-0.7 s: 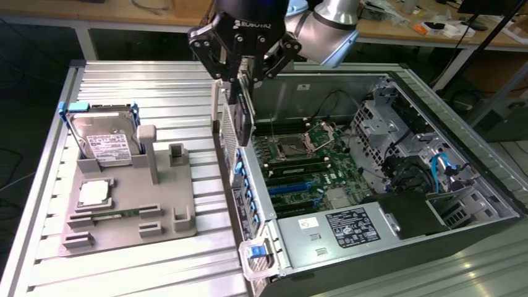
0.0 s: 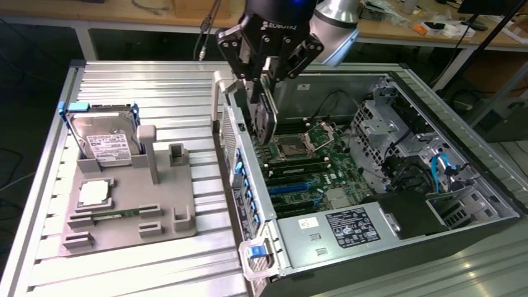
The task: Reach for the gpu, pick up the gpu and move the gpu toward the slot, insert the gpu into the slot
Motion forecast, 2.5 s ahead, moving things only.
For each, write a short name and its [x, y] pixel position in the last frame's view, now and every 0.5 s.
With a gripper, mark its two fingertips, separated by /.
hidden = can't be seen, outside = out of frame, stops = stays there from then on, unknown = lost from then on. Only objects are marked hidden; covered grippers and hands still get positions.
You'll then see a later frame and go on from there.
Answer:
graphics card: [262, 109] [276, 108] [291, 108] [305, 107] [319, 106] [331, 105]
black robot gripper: [254, 102]/[267, 101] [269, 102]/[281, 101] [283, 101]/[295, 100] [297, 101]/[309, 100] [312, 100]/[323, 99] [323, 100]/[334, 99]

